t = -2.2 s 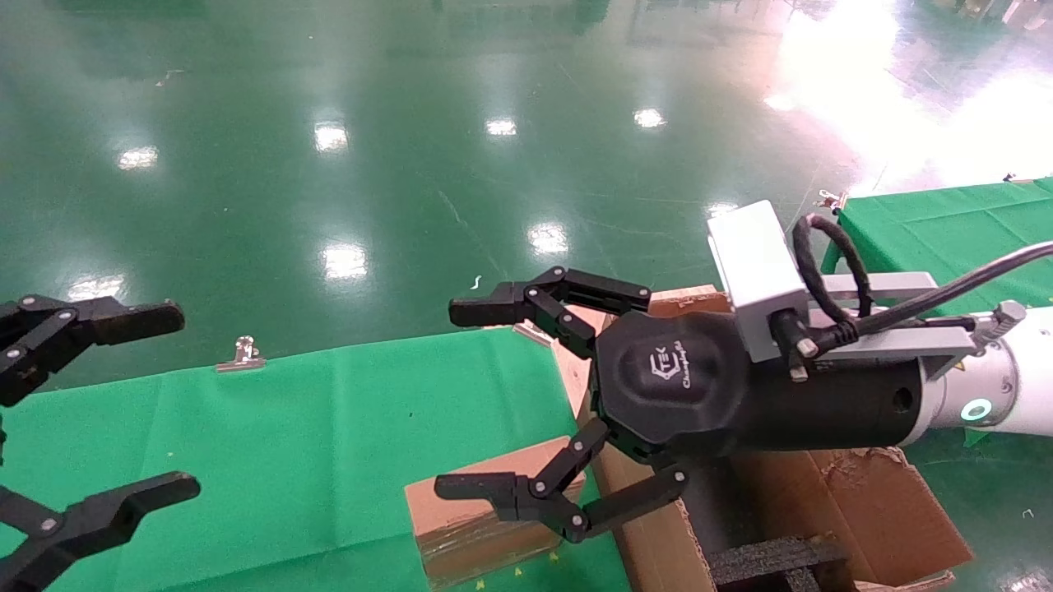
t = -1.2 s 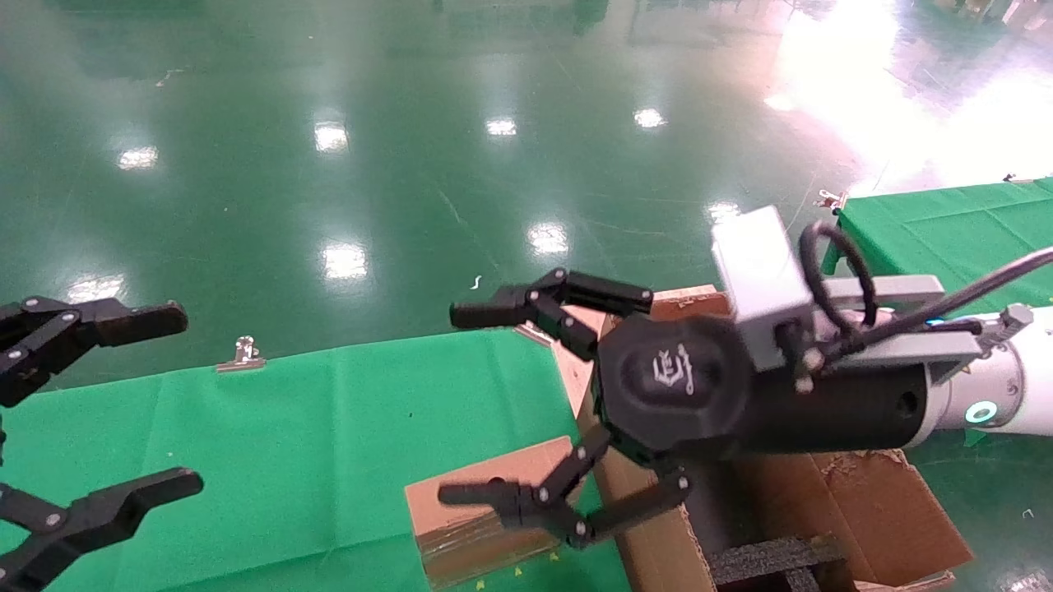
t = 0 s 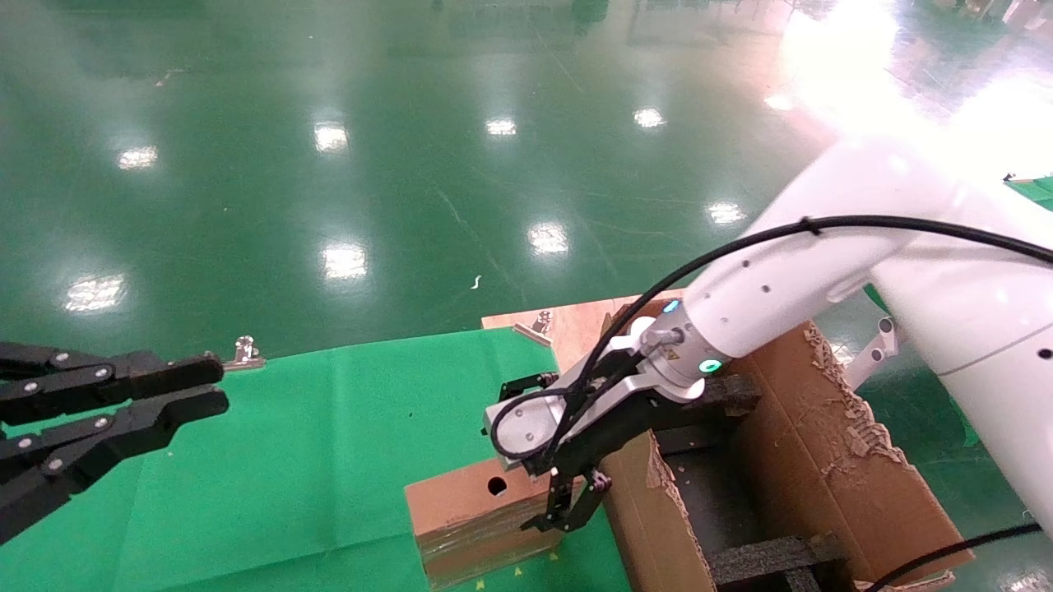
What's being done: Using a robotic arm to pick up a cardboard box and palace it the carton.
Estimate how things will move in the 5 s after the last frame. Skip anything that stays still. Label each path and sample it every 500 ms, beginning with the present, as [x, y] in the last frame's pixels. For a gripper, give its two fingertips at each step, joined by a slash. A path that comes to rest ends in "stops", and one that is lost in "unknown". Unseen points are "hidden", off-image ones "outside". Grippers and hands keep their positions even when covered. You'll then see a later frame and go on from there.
small cardboard box: [495, 511] [494, 514] [493, 516] [505, 499] [569, 404] [633, 309] [732, 280] [852, 346] [852, 393] [850, 412] [848, 430]
robot's left gripper: [138, 411]/[132, 373] [138, 397]/[136, 385] [137, 411]/[132, 373] [127, 446]/[114, 348] [109, 475]/[93, 333] [104, 483]/[87, 329] stops
robot's right gripper: [517, 517]/[486, 442] [526, 525]/[489, 454] [522, 522]/[488, 458] [511, 512]/[490, 471] [495, 445]/[488, 426] [565, 276]/[564, 260] [730, 258]/[736, 246] [832, 320]/[841, 314] [833, 371]/[844, 367] [818, 400]/[828, 397] [838, 414]/[848, 411]

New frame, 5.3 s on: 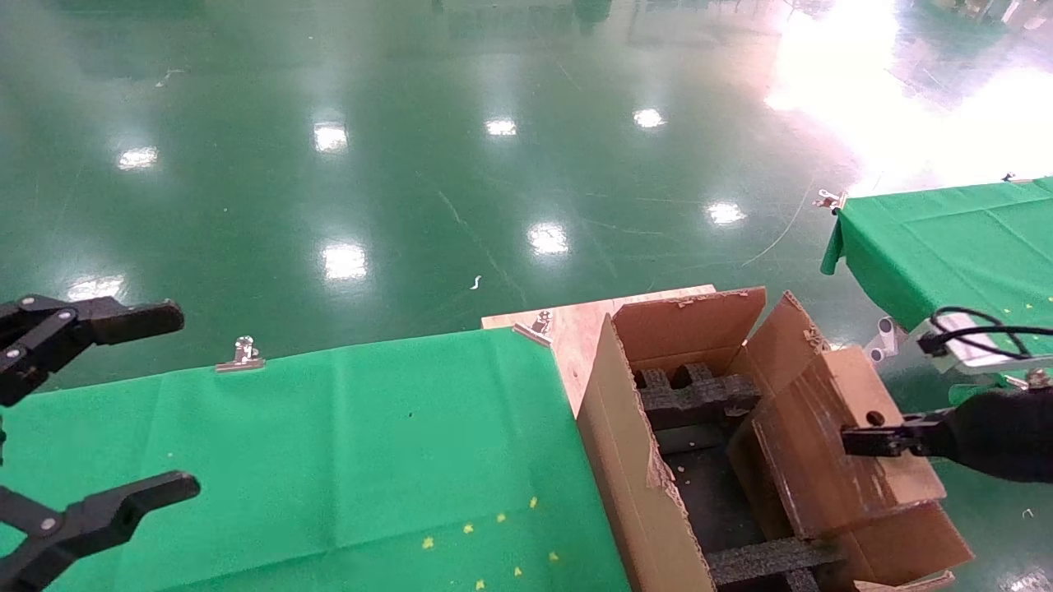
small cardboard box: [847, 441] [824, 453] [818, 449] [822, 452] [822, 456] [812, 460] [798, 466] [786, 472] [786, 472] [786, 472] [775, 476]
robot's right gripper: [841, 426]/[851, 424] [817, 439]/[827, 437] [812, 438]/[822, 435] [817, 442]/[826, 440] [824, 445]/[833, 443] [810, 449]/[819, 447] [789, 459]/[798, 457] [776, 468]/[784, 465] [775, 467]/[786, 463] [767, 455]/[792, 446] [750, 403]/[792, 386]

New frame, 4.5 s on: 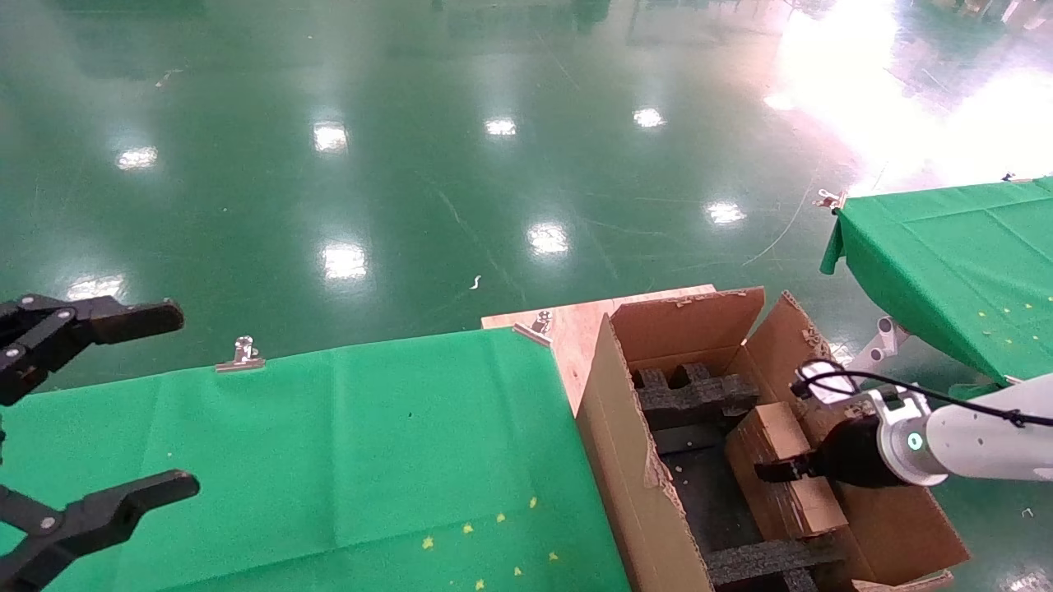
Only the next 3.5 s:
small cardboard box: [786, 472] [775, 476] [763, 480] stops
robot's right gripper: [767, 455]/[792, 446] [750, 403]/[792, 386] [693, 352]/[739, 323] [667, 348]/[712, 315] [606, 370]/[643, 328] [537, 397]/[566, 337] [481, 424]/[500, 337] [461, 452]/[467, 321]

